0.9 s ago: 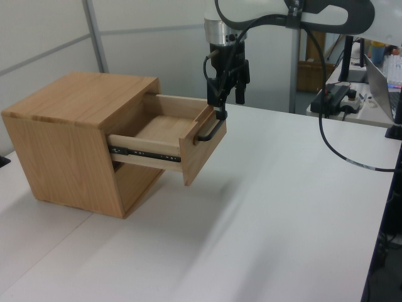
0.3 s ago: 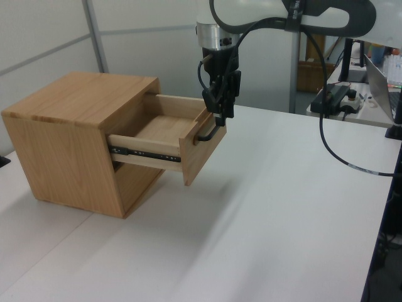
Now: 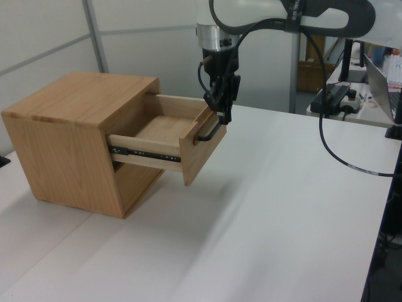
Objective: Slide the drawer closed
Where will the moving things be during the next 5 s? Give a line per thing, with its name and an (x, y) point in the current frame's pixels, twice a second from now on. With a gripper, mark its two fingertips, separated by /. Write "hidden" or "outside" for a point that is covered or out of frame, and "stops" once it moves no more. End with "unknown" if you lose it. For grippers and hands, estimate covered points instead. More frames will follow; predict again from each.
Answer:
wooden drawer with black handle: (171, 133) (171, 133) (171, 133) (145, 129) (123, 124) (112, 123) stops
black robot gripper: (224, 124)/(227, 121) (225, 143)/(227, 142) (203, 150)/(205, 148) (169, 141)/(172, 139) (139, 134)/(142, 132) (125, 132)/(127, 130) (132, 133)/(135, 131) (168, 130)/(170, 128) (215, 126)/(218, 123) (217, 122)/(226, 114) (214, 121)/(231, 106)

